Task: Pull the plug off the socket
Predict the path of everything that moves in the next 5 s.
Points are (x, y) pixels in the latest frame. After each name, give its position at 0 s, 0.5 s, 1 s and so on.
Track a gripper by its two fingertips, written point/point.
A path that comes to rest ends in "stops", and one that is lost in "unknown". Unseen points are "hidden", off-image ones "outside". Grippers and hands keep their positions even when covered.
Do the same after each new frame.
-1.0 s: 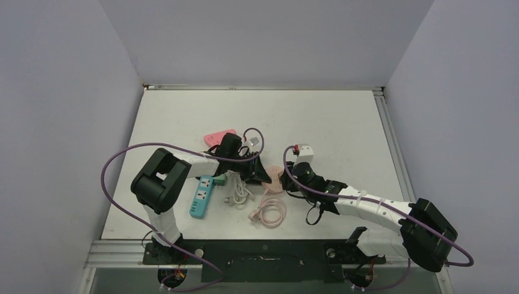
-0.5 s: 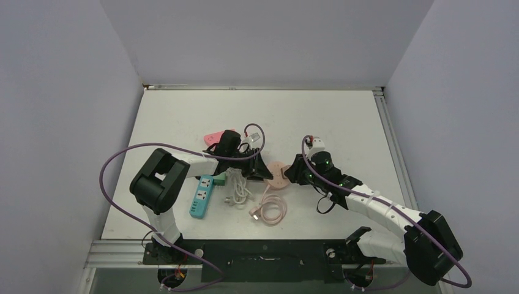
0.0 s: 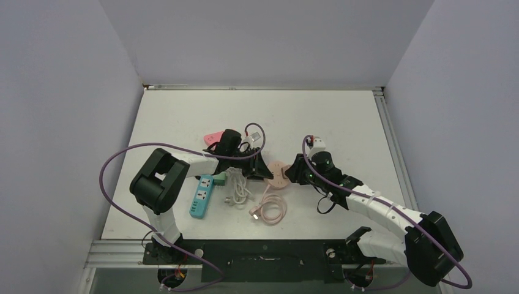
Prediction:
small pink plug adapter: (287, 171) (284, 173) (285, 171) (286, 170) hidden (284, 171) (286, 169) (286, 169) (283, 170) (288, 163) (291, 160)
round pink socket with cord: (277, 175) (275, 176) (275, 175) (276, 173) (274, 175) (274, 174) (276, 172) (275, 172) (273, 172) (269, 171) (267, 171)
robot's left gripper: (270, 179)/(273, 178) (268, 181)/(271, 180) (268, 179)/(271, 178) (269, 177)/(272, 176) (268, 180)/(271, 179) (268, 179)/(270, 178) (268, 176)/(271, 175) (268, 174)/(271, 174) (266, 176)/(269, 175) (262, 175)/(265, 174) (260, 175)/(263, 174)
robot's right gripper: (287, 172)/(291, 172) (282, 176)/(287, 175) (283, 173)/(288, 172) (285, 171)/(290, 171) (281, 176)/(286, 175) (282, 174)/(287, 173) (286, 170)/(290, 170) (286, 171)/(291, 170) (281, 173)/(286, 173) (286, 163)/(291, 164) (289, 160)/(294, 161)

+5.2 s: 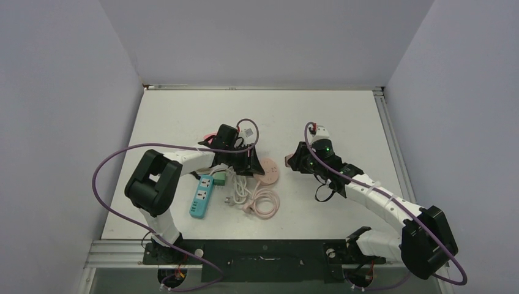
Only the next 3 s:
small pink plug adapter: (290, 160) (288, 162) (265, 168) (249, 167) stops
robot's left gripper: (258, 175)/(264, 173) (249, 167)/(262, 167) (208, 134)/(224, 131) (198, 132)/(217, 130) (191, 132)/(211, 128) (171, 133)/(194, 127) (150, 139)/(176, 133)
robot's right gripper: (289, 161)/(294, 161) (288, 163)/(293, 163) (261, 168)/(265, 167) (246, 168)/(250, 167) (239, 166)/(256, 161) (271, 139)/(291, 138) (326, 127)/(350, 132)

